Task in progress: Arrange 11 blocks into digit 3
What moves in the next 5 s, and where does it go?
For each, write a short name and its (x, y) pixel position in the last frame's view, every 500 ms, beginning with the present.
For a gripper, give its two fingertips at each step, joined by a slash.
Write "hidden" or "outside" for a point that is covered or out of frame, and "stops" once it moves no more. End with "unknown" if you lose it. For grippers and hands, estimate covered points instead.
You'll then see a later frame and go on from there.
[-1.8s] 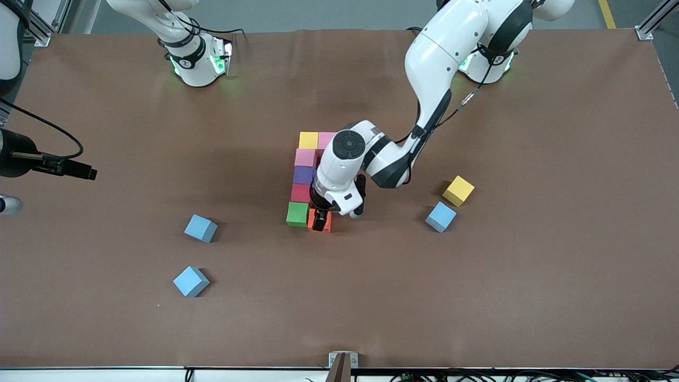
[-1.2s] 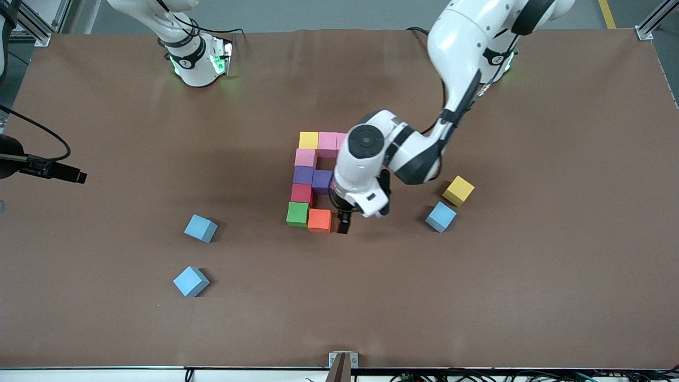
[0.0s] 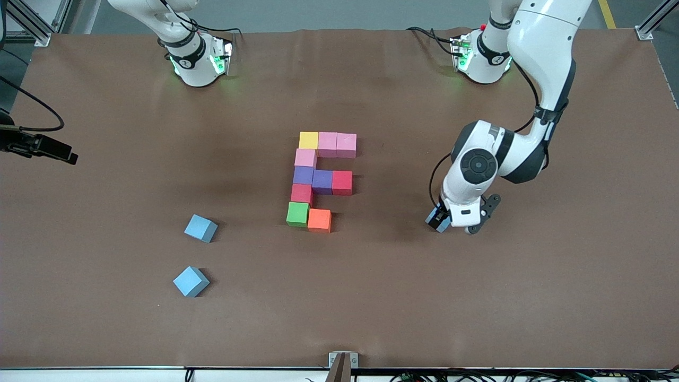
light blue cube: (440, 218) (440, 218) (440, 218) (440, 218) (440, 219) (422, 230) (391, 241) (366, 234) (352, 227) (346, 224) (342, 223)
robot's left gripper: (435, 222)/(452, 200) (442, 226)/(459, 205) (438, 225)/(455, 204) (433, 227)/(450, 206) (434, 226)/(446, 211) (426, 239)/(431, 224) (393, 251)/(392, 235) (363, 241)/(363, 226) (350, 234)/(351, 219) (343, 230)/(344, 215) (340, 230)/(342, 216)
robot's right gripper: (34, 154)/(75, 160) (39, 158)/(79, 164) (43, 158)/(83, 163) (44, 151)/(85, 156) (28, 133)/(69, 139) (24, 121)/(67, 126) (19, 105)/(62, 110) (22, 106)/(65, 110) stops

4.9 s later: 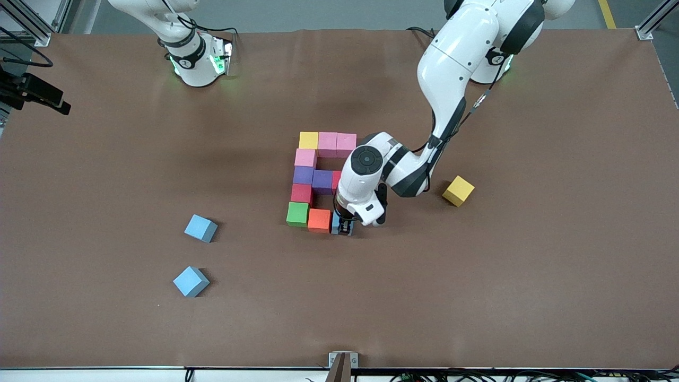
robot's left gripper: (341, 230)/(343, 216) (338, 230)/(339, 216) (336, 230)/(338, 215) (333, 234)/(337, 209) (336, 233)/(339, 206) (356, 232)/(363, 204) (430, 224)/(449, 199) (504, 205)/(533, 191) (566, 183)/(605, 178) (615, 154)/(663, 154) (625, 148)/(676, 148)

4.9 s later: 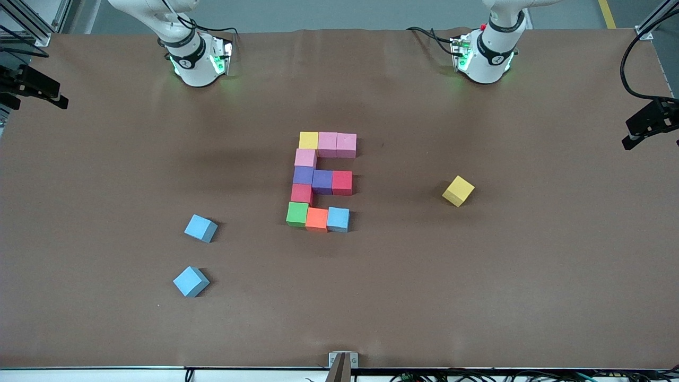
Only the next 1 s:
robot's left gripper: (626, 147)/(677, 147) (617, 149)/(669, 151) (610, 148)/(662, 151)

